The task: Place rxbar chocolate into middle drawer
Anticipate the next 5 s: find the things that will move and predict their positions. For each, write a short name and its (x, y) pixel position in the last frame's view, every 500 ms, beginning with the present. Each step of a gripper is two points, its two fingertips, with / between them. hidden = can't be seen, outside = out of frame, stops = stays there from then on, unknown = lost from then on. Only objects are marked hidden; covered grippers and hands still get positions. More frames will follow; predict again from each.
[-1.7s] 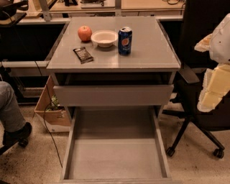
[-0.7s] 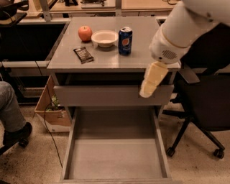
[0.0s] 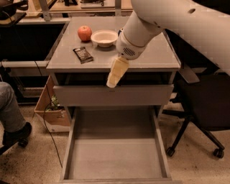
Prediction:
robot gripper with yellow fingers: (110, 86)/(118, 45) (108, 85)/(116, 44) (98, 78)/(105, 42) (87, 69)/(93, 40) (78, 63)/(89, 37) (74, 60)/(85, 37) (72, 60)/(83, 39) (75, 60)/(81, 49) (79, 57)/(80, 52) (81, 59)/(82, 53) (82, 65)/(83, 59)

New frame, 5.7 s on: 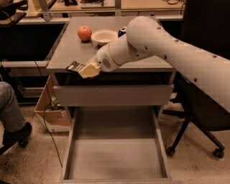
dark chocolate rxbar: (80, 69) (81, 71) (87, 84) (97, 100) (105, 108) (109, 113) (111, 121) (117, 128) (120, 132) (121, 135) (121, 139)
robot gripper with yellow fingers: (81, 75)/(83, 69) (81, 77)/(83, 71) (89, 90)/(90, 82) (100, 106)/(101, 96) (107, 114)/(107, 102) (111, 119)/(111, 107) (113, 126)/(112, 115) (118, 134)/(117, 122) (121, 138)/(120, 126) (122, 141)/(121, 129) (122, 145)/(121, 133)

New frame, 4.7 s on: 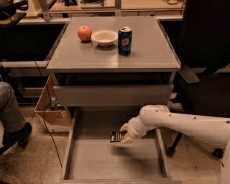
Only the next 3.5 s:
dark chocolate rxbar: (121, 137) (122, 141) (124, 144) (124, 146) (124, 149) stops
robot gripper with yellow fingers: (122, 142)/(121, 130) (123, 146)/(122, 134) (125, 149)/(123, 138) (126, 151)/(124, 139) (126, 154)/(124, 141) (128, 159)/(123, 135) (132, 161)/(125, 128) (135, 161)/(130, 125)

